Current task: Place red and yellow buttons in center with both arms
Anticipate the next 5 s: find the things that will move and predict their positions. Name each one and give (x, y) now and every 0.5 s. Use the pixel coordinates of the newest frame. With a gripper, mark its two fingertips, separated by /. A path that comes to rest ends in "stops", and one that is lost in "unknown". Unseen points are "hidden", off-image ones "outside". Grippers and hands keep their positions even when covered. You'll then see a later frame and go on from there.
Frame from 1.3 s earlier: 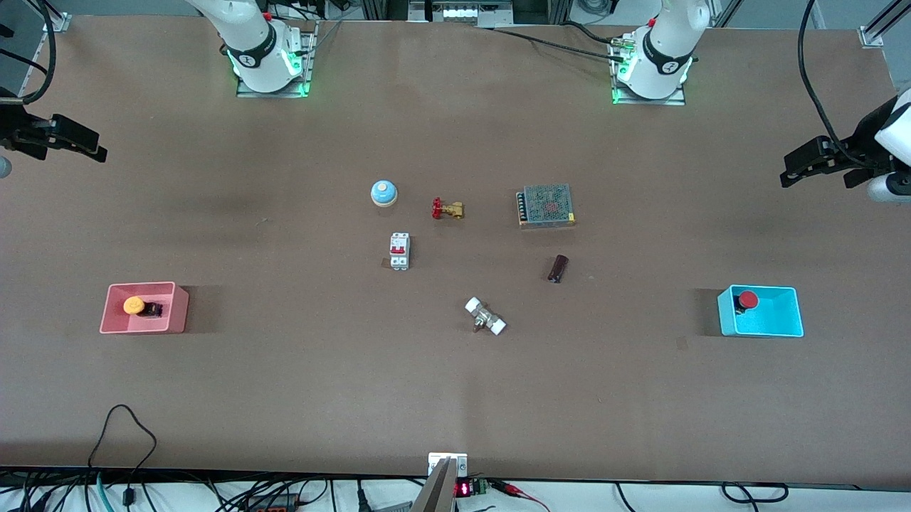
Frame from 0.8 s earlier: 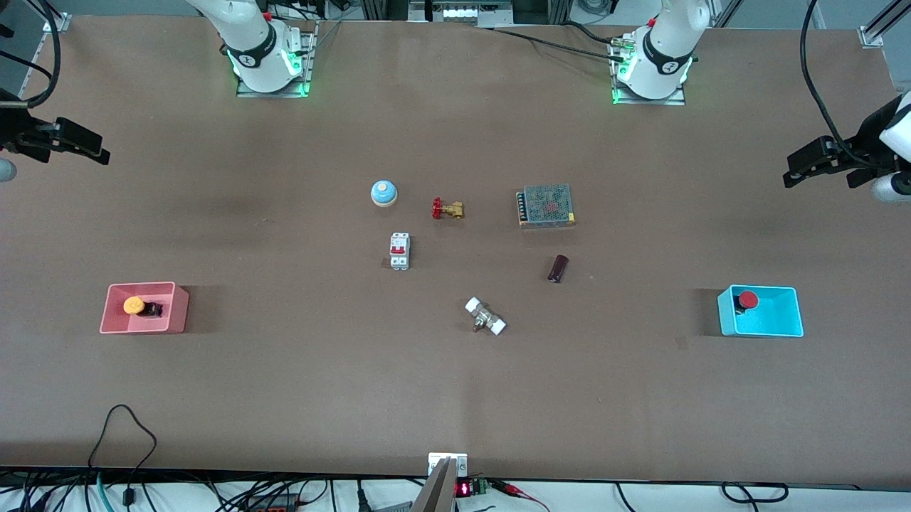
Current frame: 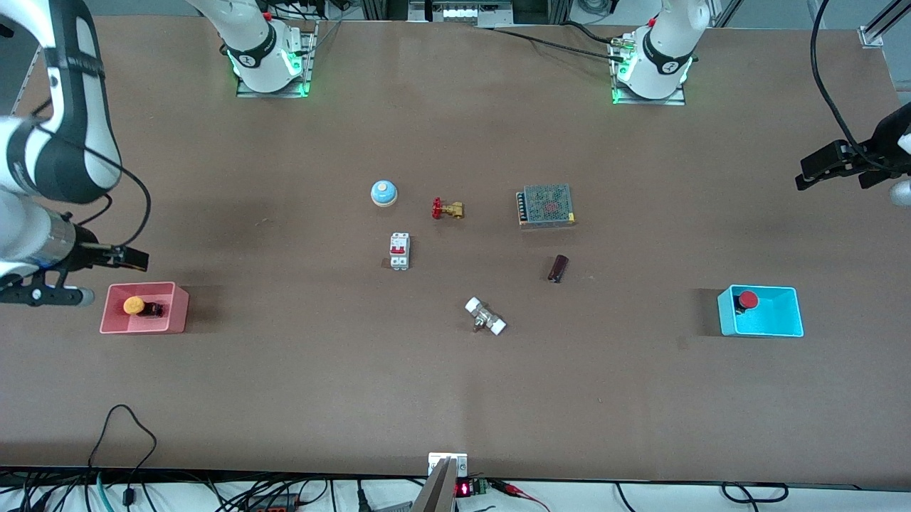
yellow push button: (141, 307) (141, 307) (141, 307) (141, 307) (141, 307) (141, 307) (141, 307) (141, 307) (130, 306) (141, 300) (234, 293)
red push button: (744, 302) (744, 302) (744, 302) (744, 302) (744, 302) (744, 302) (744, 302) (744, 302) (747, 302) (761, 310) (788, 306)
robot's left gripper: (799, 185)/(858, 184) (788, 218)/(843, 217) (787, 267)/(835, 269) (754, 285)/(796, 288) (741, 296)/(780, 299) (737, 295)/(771, 297) (738, 295)/(765, 296) (739, 295)/(762, 297) (742, 298)/(759, 298) (755, 306)/(773, 307) (785, 301)/(805, 301)
robot's right gripper: (92, 263)/(142, 267) (90, 291)/(136, 293) (105, 306)/(149, 306) (113, 307)/(156, 306) (116, 306)/(159, 304) (116, 309)/(159, 306) (126, 309)/(154, 307) (133, 309)/(149, 308) (121, 311)/(138, 309) (127, 310)/(146, 306) (227, 300)/(244, 298)

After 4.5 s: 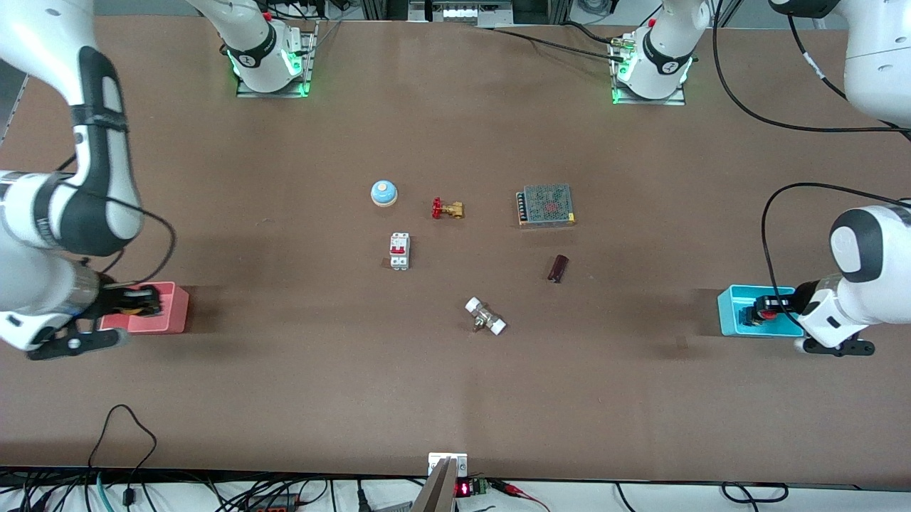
yellow push button: (141, 300) (237, 293) (286, 289) (333, 286) stops
red push button: (762, 310) (788, 306) (720, 300) (654, 294) (617, 293) (604, 293) stops
robot's left gripper: (756, 307)/(774, 307) (785, 300)/(805, 301) (728, 292)/(747, 292) (643, 289)/(661, 287) (600, 288)/(617, 285) (593, 289)/(618, 285) (613, 303)/(650, 295) (656, 294)/(699, 286) (692, 285)/(738, 276) (712, 278)/(760, 267) (749, 255)/(803, 248)
robot's right gripper: (131, 309)/(150, 306) (229, 300)/(246, 297) (292, 295)/(307, 295) (323, 290)/(338, 291) (311, 290)/(342, 293) (287, 285)/(328, 292) (226, 248)/(272, 257) (134, 238)/(186, 245) (29, 213)/(87, 214) (42, 192)/(100, 193) (39, 183)/(97, 185)

